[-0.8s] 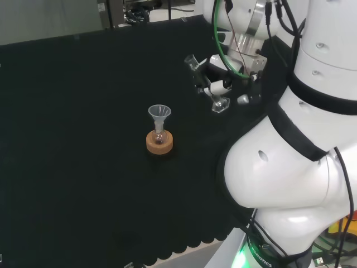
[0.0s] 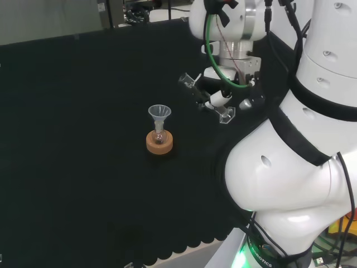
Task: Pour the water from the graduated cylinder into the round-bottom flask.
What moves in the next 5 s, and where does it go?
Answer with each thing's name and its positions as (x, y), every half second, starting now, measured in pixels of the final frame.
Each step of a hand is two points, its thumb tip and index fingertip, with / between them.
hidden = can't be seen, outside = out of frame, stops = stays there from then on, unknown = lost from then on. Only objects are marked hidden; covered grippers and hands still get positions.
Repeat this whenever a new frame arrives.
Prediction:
clear glass graduated cylinder: (206, 97) (199, 101) (195, 106) (195, 110) (196, 108) (197, 107) (198, 107) (199, 105) (198, 104) stops
white and black robot hand: (206, 105)/(199, 94) (201, 109)/(194, 99) (197, 113)/(190, 104) (199, 117)/(190, 108) (200, 116)/(191, 107) (200, 114)/(191, 105) (201, 113)/(192, 105) (201, 112)/(192, 104) (200, 111)/(191, 103) stops

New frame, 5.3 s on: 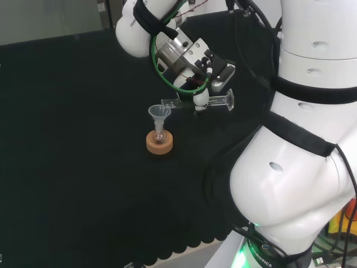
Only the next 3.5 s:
clear glass graduated cylinder: (197, 102) (197, 101) (197, 101) (201, 98) (201, 96) (200, 95) (198, 95) (195, 97)
white and black robot hand: (199, 109)/(190, 102) (199, 108)/(189, 100) (200, 107)/(189, 100) (204, 105)/(193, 98) (204, 104)/(193, 96) (203, 102)/(193, 95) (201, 102)/(191, 95) (197, 104)/(187, 97)

